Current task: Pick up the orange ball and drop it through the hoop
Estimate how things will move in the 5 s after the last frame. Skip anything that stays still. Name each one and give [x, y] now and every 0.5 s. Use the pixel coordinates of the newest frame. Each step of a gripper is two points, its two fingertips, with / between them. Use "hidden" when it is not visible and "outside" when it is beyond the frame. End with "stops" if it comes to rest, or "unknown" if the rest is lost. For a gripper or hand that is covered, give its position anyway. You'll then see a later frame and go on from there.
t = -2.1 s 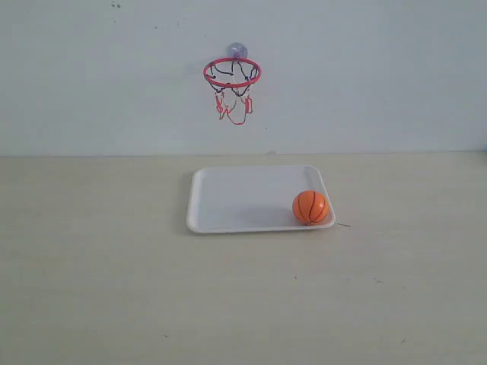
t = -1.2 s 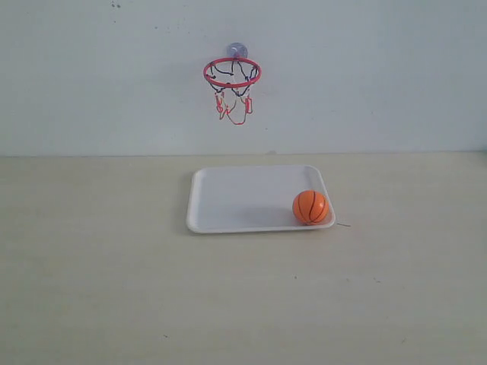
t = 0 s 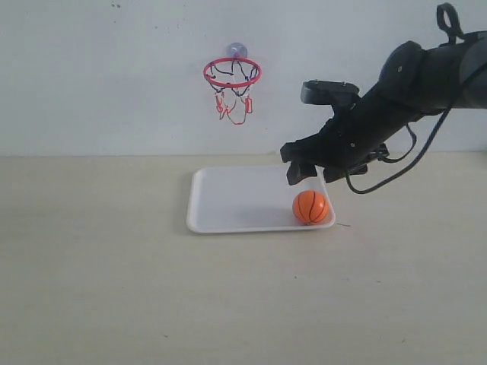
orange mini basketball: [310, 208] [310, 208] [310, 208] [309, 208] [307, 208] [289, 155] [262, 74] [246, 41] [237, 46] [232, 66] [227, 119]
robot's right gripper: [289, 180]/[323, 178] [286, 195]/[325, 191] [286, 203]/[325, 200] [286, 204]/[325, 201] [292, 209]/[321, 207] [281, 162]/[311, 165] [247, 49]/[274, 58] [231, 34]/[256, 45] [219, 40]/[246, 50] [221, 49]/[248, 58] [220, 53]/[252, 63]

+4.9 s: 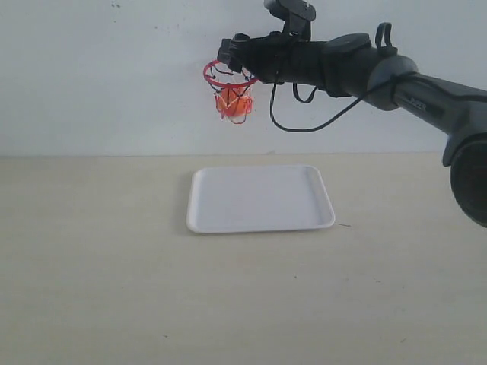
orange mini basketball: [233, 100] [202, 193] [231, 202] [274, 207] [300, 208] [307, 208] [303, 208] [295, 209] [282, 209] [271, 210] [260, 210]
robot's right gripper: [220, 53]/[252, 63] [224, 32]/[255, 44] [312, 67]/[312, 67] [328, 60]/[328, 60] [362, 76]/[362, 76] [381, 131]/[381, 131] [383, 141]/[383, 141] [466, 161]/[466, 161] outside outside outside

